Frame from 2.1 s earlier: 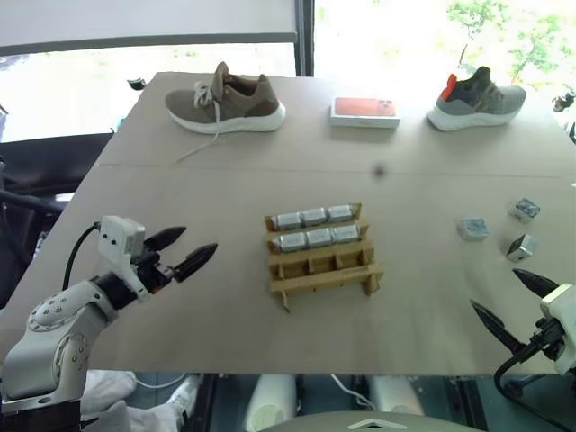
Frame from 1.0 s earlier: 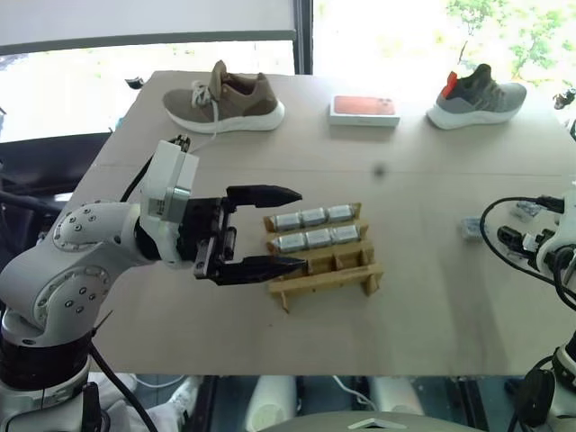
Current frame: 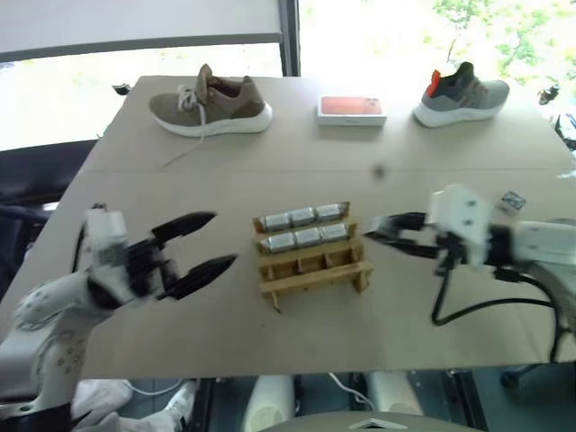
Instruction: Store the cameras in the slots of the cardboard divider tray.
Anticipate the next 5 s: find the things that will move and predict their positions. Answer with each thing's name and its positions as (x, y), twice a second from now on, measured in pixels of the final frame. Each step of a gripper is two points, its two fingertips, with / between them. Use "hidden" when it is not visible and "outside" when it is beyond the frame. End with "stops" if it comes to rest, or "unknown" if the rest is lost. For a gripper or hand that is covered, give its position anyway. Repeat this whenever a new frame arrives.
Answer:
small silver camera: (384, 229) (311, 245) (284, 259) (291, 266) stops
small silver camera: hidden hidden (466, 226) (466, 226) (466, 226) (466, 226) (470, 226) (454, 218) (373, 198) (330, 204) (329, 221)
small silver camera: (511, 203) (517, 206) (517, 206) (517, 206) (517, 206) hidden hidden hidden (520, 207) stops
left gripper: (217, 214)/(238, 256) (186, 248)/(204, 295) (177, 264)/(193, 314) (177, 273)/(186, 326) (190, 263)/(198, 316) (227, 224)/(237, 274) (241, 210)/(252, 257) (252, 207)/(265, 247) (298, 198)/(311, 209) (321, 197)/(327, 200) (325, 213)/(328, 218)
right gripper: (375, 220)/(363, 235) (310, 234)/(304, 253) (284, 247)/(281, 268) (289, 255)/(287, 276) (332, 244)/(328, 272) (438, 221)/(411, 235) (484, 216)/(451, 221) (464, 212)/(441, 222) (368, 179)/(364, 212) (323, 183)/(320, 225) (373, 188)/(358, 240)

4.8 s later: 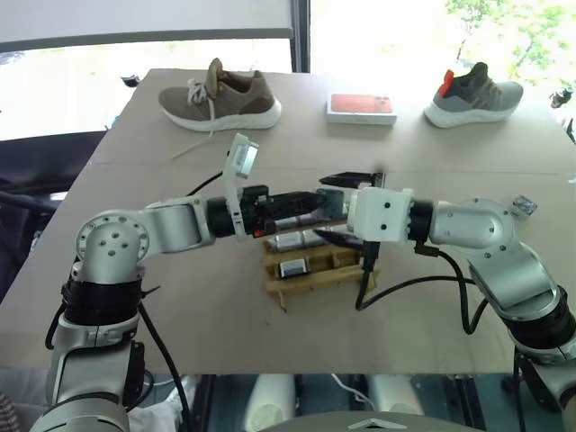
small silver camera: (291, 269) (291, 269) (293, 266) (294, 264) (292, 251) (290, 244) (290, 244) (290, 244) (290, 244) (285, 244) (284, 244)
small silver camera: (329, 204) (328, 241) (323, 252) (322, 255) (319, 246) (317, 240) (317, 240) (317, 240) (317, 240) (312, 240) (310, 240)
small silver camera: (523, 208) hidden hidden hidden hidden hidden (524, 210) (524, 210) (522, 208) (451, 204) (373, 202)
cardboard divider tray: (317, 253) (317, 253) (319, 251) (321, 249) (319, 239) (317, 233) (317, 233) (317, 233) (317, 233) (312, 233) (310, 233)
left gripper: (323, 196)/(327, 199) (327, 232)/(329, 240) (325, 242)/(327, 252) (324, 244)/(327, 257) (320, 236)/(325, 252) (315, 185)/(325, 206) (300, 173)/(313, 211) (291, 185)/(306, 233) (290, 185)/(308, 233) (301, 189)/(321, 221) (318, 201)/(333, 214)
right gripper: (319, 181)/(312, 230) (428, 194)/(405, 250) (428, 194)/(412, 252) (421, 190)/(410, 249) (413, 188)/(401, 246) (448, 183)/(422, 226) (520, 182)/(485, 198) (542, 193)/(511, 198) (531, 198)/(507, 207) (452, 191)/(440, 214) (372, 183)/(366, 221)

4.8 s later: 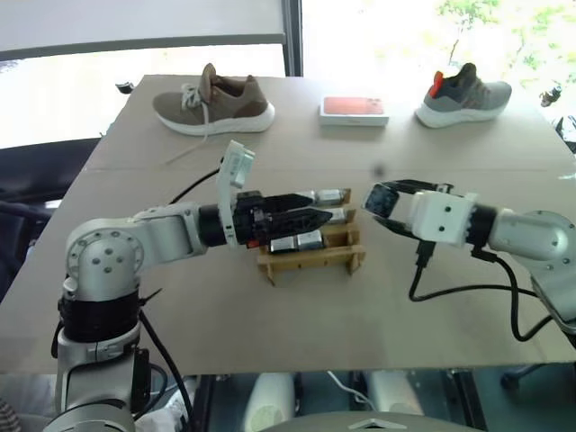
small silver camera: (309, 240) (312, 240) (316, 240) (319, 239) stops
small silver camera: (381, 201) (360, 203) (340, 206) (333, 198) (339, 222) (345, 231) (347, 235) (348, 237) (347, 236) stops
cardboard divider tray: (309, 233) (312, 233) (316, 233) (318, 233) (318, 233) (318, 233) (318, 233) (318, 233) (319, 232) stops
left gripper: (315, 201)/(333, 215) (321, 201)/(333, 213) (327, 202)/(333, 210) (339, 195)/(341, 202) (346, 219)/(349, 226) (350, 229)/(354, 237) (353, 233)/(356, 241) (354, 235)/(356, 244) (353, 233)/(356, 243) (353, 231)/(359, 244) (354, 224)/(363, 242)
right gripper: (380, 184)/(373, 217) (361, 183)/(355, 226) (343, 183)/(337, 235) (383, 196)/(373, 249) (426, 206)/(410, 255) (433, 204)/(414, 253) (433, 203)/(413, 251) (433, 204)/(412, 252) (433, 205)/(413, 252) (442, 197)/(426, 244) (453, 187)/(440, 235)

